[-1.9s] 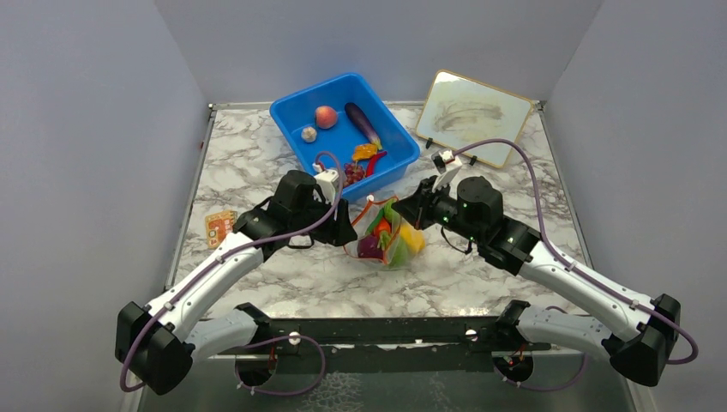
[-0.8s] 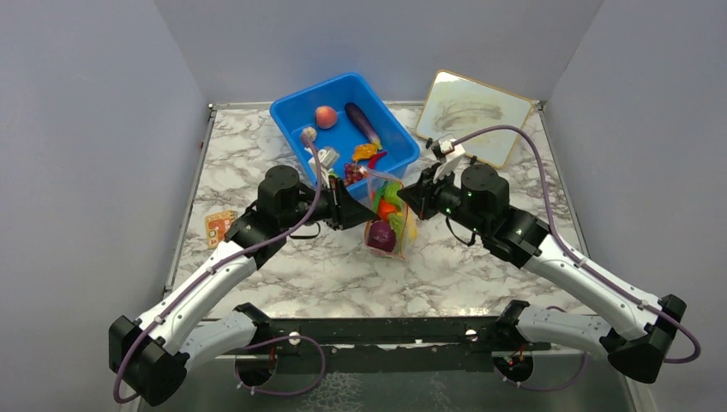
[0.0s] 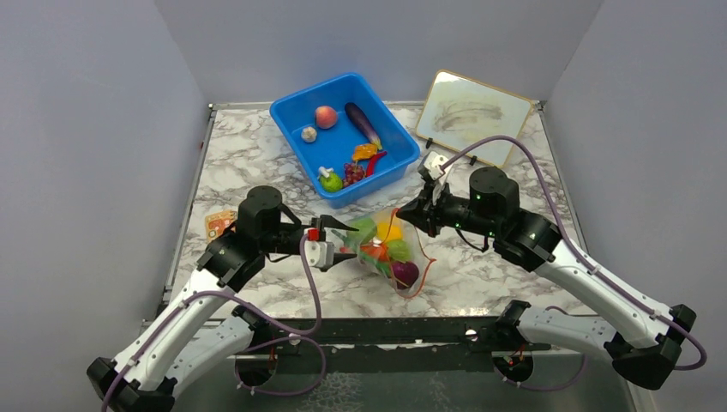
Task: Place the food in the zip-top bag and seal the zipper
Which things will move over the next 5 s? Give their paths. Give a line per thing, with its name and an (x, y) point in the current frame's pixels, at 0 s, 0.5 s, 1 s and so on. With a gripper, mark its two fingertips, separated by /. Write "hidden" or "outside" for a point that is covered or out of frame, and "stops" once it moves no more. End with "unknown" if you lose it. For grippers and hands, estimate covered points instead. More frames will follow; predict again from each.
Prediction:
clear zip-top bag of vegetables: (389, 250) (387, 253) (386, 256) (384, 254) (382, 255) (381, 255) (379, 252) (382, 252) (381, 254) (378, 255) (375, 258)
robot's left gripper: (360, 231)/(358, 254) (366, 238)/(362, 263) (369, 244)/(368, 249) (368, 243)/(368, 243) (368, 241)/(368, 241) (369, 237)/(369, 237) (368, 237)/(368, 237) (365, 226)/(366, 248) (371, 218)/(372, 242) (372, 231)/(372, 231) (370, 231)/(370, 232)
robot's right gripper: (396, 212)/(397, 211) (389, 217)/(390, 217) (382, 219)/(382, 218) (383, 219)/(387, 212) (382, 230)/(387, 212) (368, 251)/(371, 236) (373, 234)/(374, 232) (374, 229)/(375, 226) (369, 234)/(369, 231) stops

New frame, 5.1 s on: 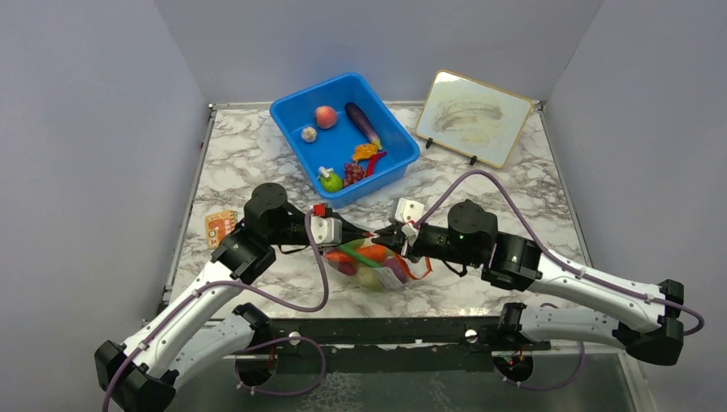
clear zip-top bag of vegetables: (374, 261) (375, 257) (376, 249) (376, 251) (366, 265) (368, 262) (373, 256) (378, 251) (378, 243) (385, 276) (373, 252)
robot's left gripper: (369, 232)/(369, 232) (366, 225)/(366, 225) (356, 209)/(356, 209) (345, 198)/(348, 212) (364, 219)/(360, 253) (361, 241)/(361, 241) (355, 226)/(355, 226) (347, 216)/(347, 216) (348, 211)/(348, 211) (351, 239)/(351, 239) (371, 214)/(372, 215)
robot's right gripper: (374, 236)/(374, 233) (388, 240)/(388, 238) (400, 241)/(401, 238) (400, 245)/(401, 243) (375, 250)/(376, 248) (371, 251)/(372, 248) (389, 241)/(390, 239) (417, 236)/(418, 233) (421, 236)/(422, 233) (426, 262)/(427, 260) (425, 242)/(426, 241)

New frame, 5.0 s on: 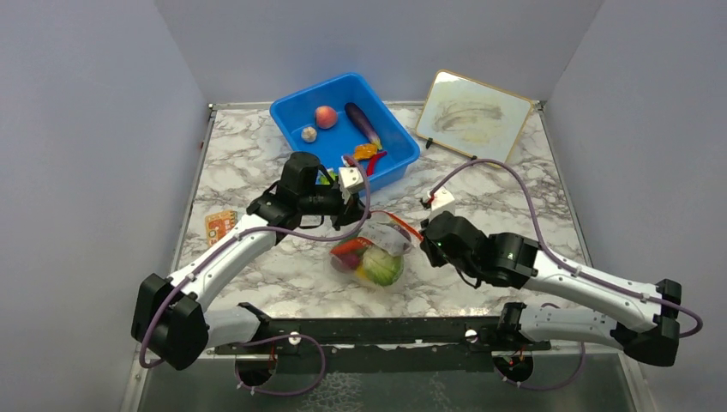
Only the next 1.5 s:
clear zip-top bag of vegetables: (373, 252) (380, 237) (397, 237) (415, 239)
robot's left gripper: (371, 214)/(372, 215) (367, 178)/(378, 200) (340, 157)/(365, 186) (323, 163)/(354, 181)
robot's right gripper: (424, 242)/(426, 242) (439, 236)/(441, 235) (456, 244)/(461, 245) (447, 221)/(479, 230)

